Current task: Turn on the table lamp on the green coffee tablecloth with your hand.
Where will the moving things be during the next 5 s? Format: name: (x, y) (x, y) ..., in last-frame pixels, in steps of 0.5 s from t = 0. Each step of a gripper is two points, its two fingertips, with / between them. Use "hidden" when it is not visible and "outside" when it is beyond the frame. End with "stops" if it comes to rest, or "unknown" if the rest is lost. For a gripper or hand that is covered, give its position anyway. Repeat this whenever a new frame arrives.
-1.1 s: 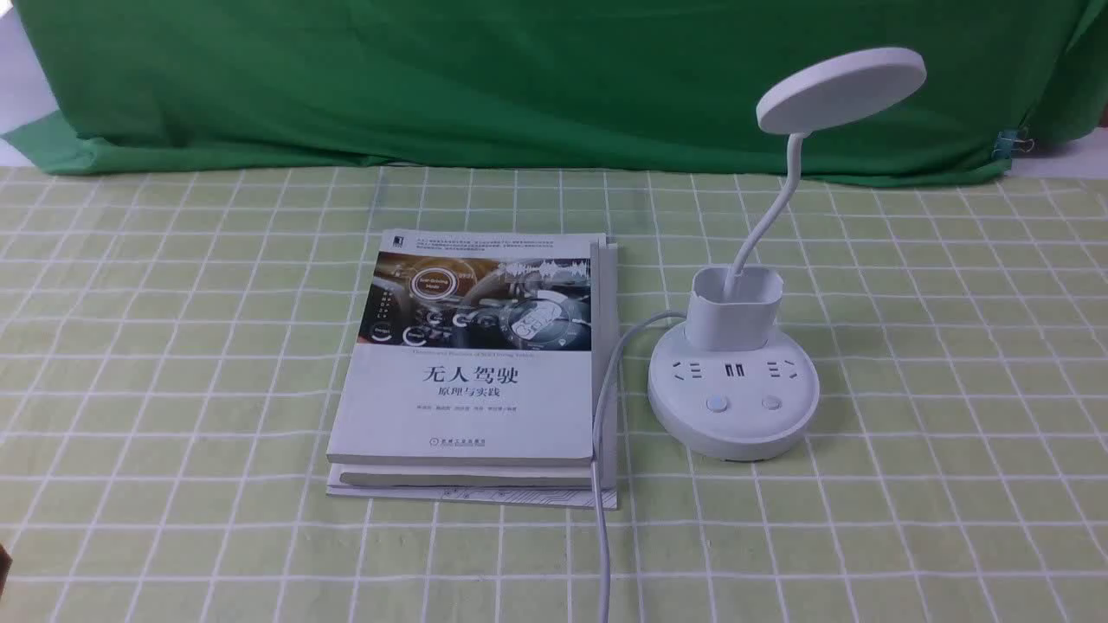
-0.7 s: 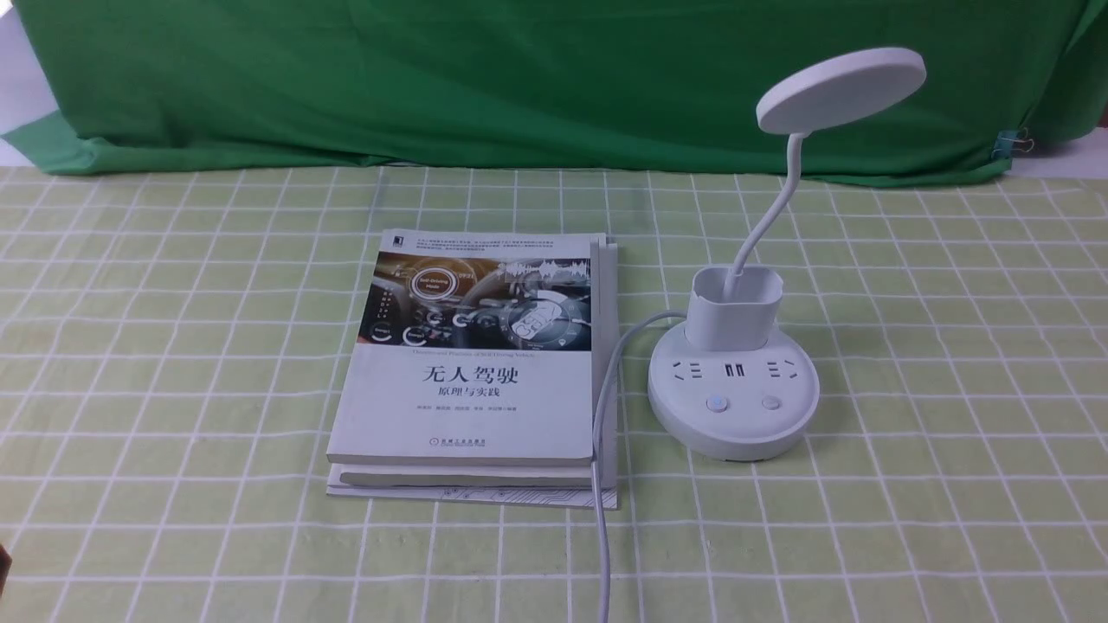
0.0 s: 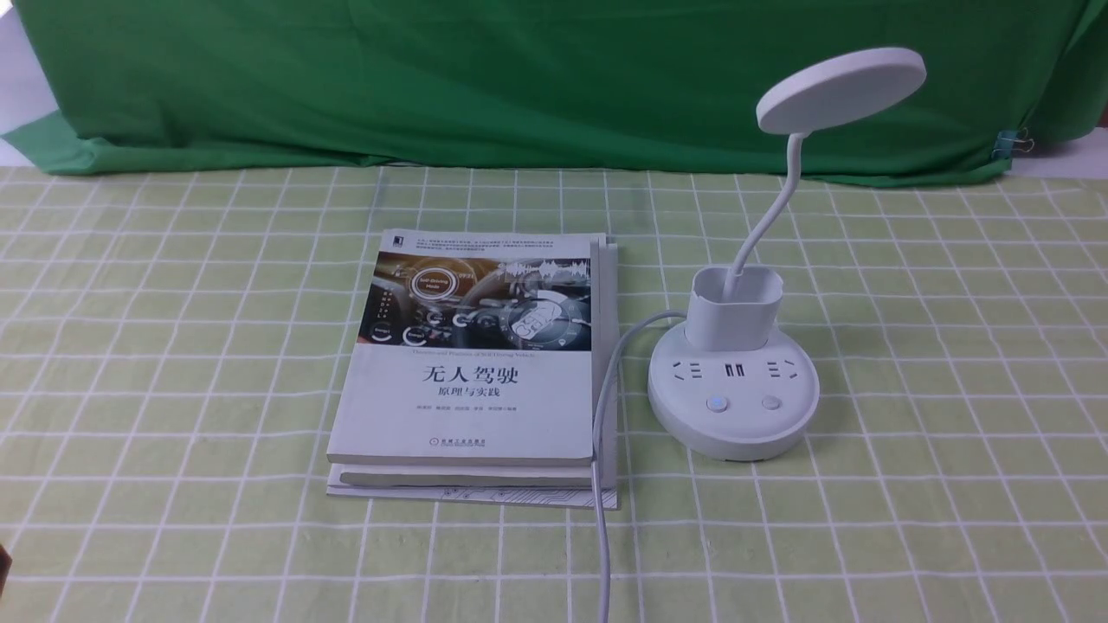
robot's right gripper: outside outside outside outside outside (889, 439)/(893, 438) (780, 389)/(783, 388) (769, 387)/(773, 386) (772, 365)/(776, 364) (771, 403)/(774, 402) (774, 386)/(778, 385)

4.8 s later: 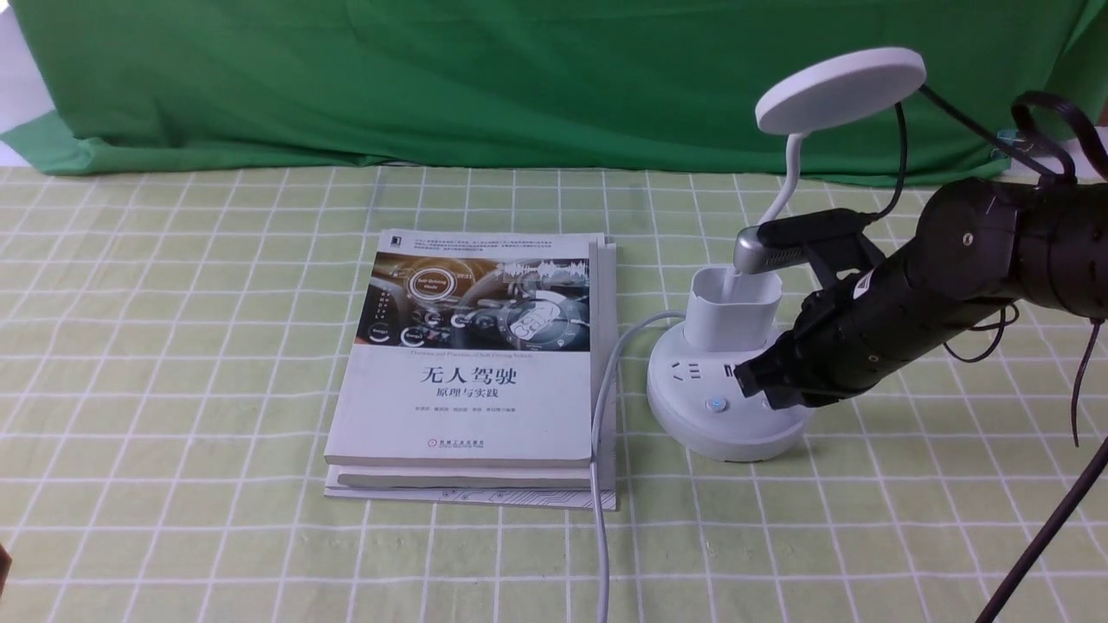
robot's right gripper: (774, 395)/(778, 394) (769, 402)/(772, 401) (771, 371)/(775, 370) (810, 416)/(813, 415) (960, 513)/(967, 511) outside outside outside outside stops

